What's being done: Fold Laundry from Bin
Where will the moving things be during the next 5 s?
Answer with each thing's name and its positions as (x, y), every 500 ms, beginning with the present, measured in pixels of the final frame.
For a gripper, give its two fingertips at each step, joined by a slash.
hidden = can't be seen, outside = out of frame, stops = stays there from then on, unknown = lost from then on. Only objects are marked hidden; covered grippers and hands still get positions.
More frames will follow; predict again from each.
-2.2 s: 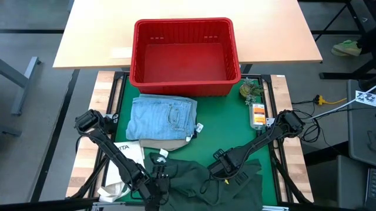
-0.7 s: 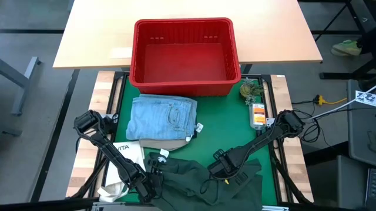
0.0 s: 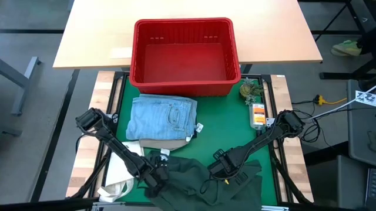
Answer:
dark green button shirt: (204, 186) (205, 186) (205, 186) (205, 186) (205, 186) (205, 185) (202, 173) (200, 159) (197, 145) stops
left gripper: (158, 159)/(161, 160) (161, 161)/(164, 162) (157, 158)/(166, 160) (159, 159)/(164, 161) (160, 160)/(163, 161) (162, 156)/(164, 157) (159, 143)/(161, 143) (155, 127)/(157, 127) (151, 111)/(153, 110) stops
right gripper: (221, 166)/(223, 165) (221, 166)/(223, 165) (221, 166)/(223, 165) (221, 166)/(223, 165) (220, 166)/(222, 165) (221, 160)/(223, 159) (226, 144)/(228, 143) (231, 125)/(233, 124) (236, 107)/(238, 106) (237, 105)/(241, 104) (238, 104)/(245, 102)

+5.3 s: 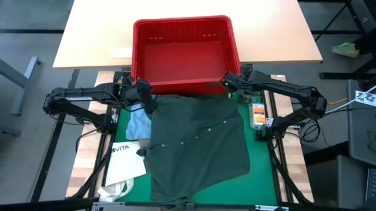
dark green button shirt: (196, 145) (196, 145) (196, 145) (196, 145) (196, 147) (198, 151) stops
left gripper: (148, 111)/(156, 108) (151, 134)/(162, 131) (157, 154)/(169, 155) (154, 167)/(166, 168) (149, 172)/(159, 173) (148, 173)/(158, 175) stops
right gripper: (239, 103)/(247, 101) (234, 127)/(244, 125) (236, 147)/(246, 145) (236, 158)/(246, 156) (239, 164)/(244, 163) (242, 173)/(245, 172) (244, 179)/(246, 178) (244, 179)/(246, 178) (244, 179)/(246, 178) (244, 178)/(247, 177) (246, 176)/(248, 176)

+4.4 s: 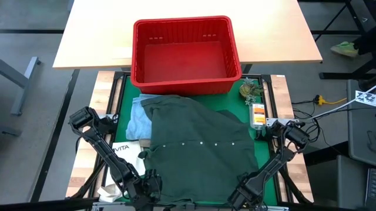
dark green button shirt: (199, 153) (199, 152) (199, 152) (200, 152) (200, 152) (200, 152) (200, 152) (199, 155) (199, 160) (198, 165) (197, 154)
left gripper: (147, 175)/(156, 176) (147, 175)/(156, 176) (147, 176)/(156, 177) (147, 176)/(156, 177) (147, 176)/(156, 177) (146, 177)/(155, 178) (148, 181)/(154, 183) (149, 185)/(152, 186) (147, 186)/(150, 188) (145, 188)/(147, 189) (147, 169)/(150, 170)
right gripper: (244, 178)/(246, 178) (246, 177)/(248, 176) (244, 177)/(250, 175) (242, 183)/(251, 180) (242, 182)/(252, 180) (243, 180)/(252, 178) (245, 179)/(251, 177) (247, 181)/(250, 180) (247, 185)/(250, 184) (247, 189)/(250, 188) (246, 171)/(249, 170)

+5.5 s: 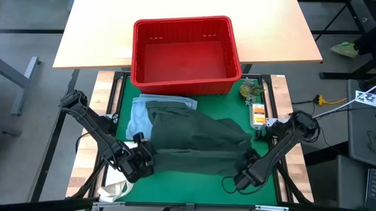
left gripper: (150, 149)/(152, 150) (152, 145)/(154, 146) (152, 145)/(154, 145) (151, 145)/(157, 145) (148, 149)/(157, 150) (144, 159)/(154, 160) (144, 158)/(149, 158) (142, 156)/(147, 157) (145, 152)/(153, 153) (149, 150)/(157, 151) (151, 148)/(160, 149)
right gripper: (245, 152)/(247, 151) (244, 147)/(246, 146) (243, 146)/(246, 145) (240, 146)/(246, 145) (236, 156)/(245, 153) (236, 163)/(245, 161) (242, 161)/(248, 159) (243, 163)/(249, 161) (236, 164)/(244, 161) (212, 160)/(221, 157) (193, 156)/(201, 153)

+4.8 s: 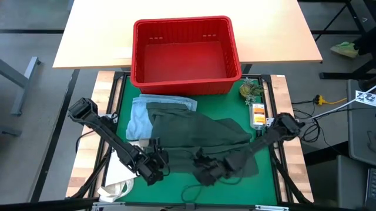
left gripper: (151, 148)/(160, 149) (151, 148)/(160, 149) (150, 150)/(159, 152) (149, 151)/(157, 153) (150, 149)/(156, 150) (152, 147)/(156, 148) (154, 145)/(156, 146) (154, 144)/(156, 144) (154, 142)/(157, 142) (157, 139)/(164, 138) (164, 138)/(172, 136)
right gripper: (198, 158)/(206, 155) (192, 155)/(200, 151) (189, 153)/(197, 150) (187, 151)/(195, 147) (188, 149)/(194, 146) (189, 148)/(194, 146) (191, 147)/(193, 146) (191, 147)/(194, 146) (193, 145)/(197, 143) (201, 139)/(208, 136) (212, 133)/(221, 131)

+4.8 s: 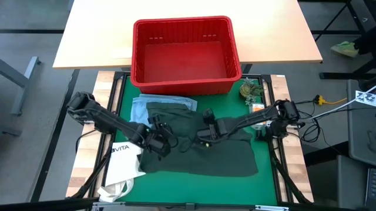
left gripper: (160, 137)/(168, 136) (168, 138)/(176, 136) (172, 139)/(180, 137) (173, 140)/(181, 138) (173, 140)/(181, 138) (172, 138)/(181, 135) (172, 130)/(181, 128) (172, 121)/(182, 118) (171, 121)/(180, 117) (170, 120)/(179, 117) (168, 120)/(178, 116)
right gripper: (207, 134)/(216, 132) (221, 135)/(230, 133) (229, 136)/(239, 134) (230, 133)/(239, 131) (232, 134)/(238, 132) (234, 132)/(237, 131) (234, 128)/(237, 128) (236, 128)/(238, 128) stops

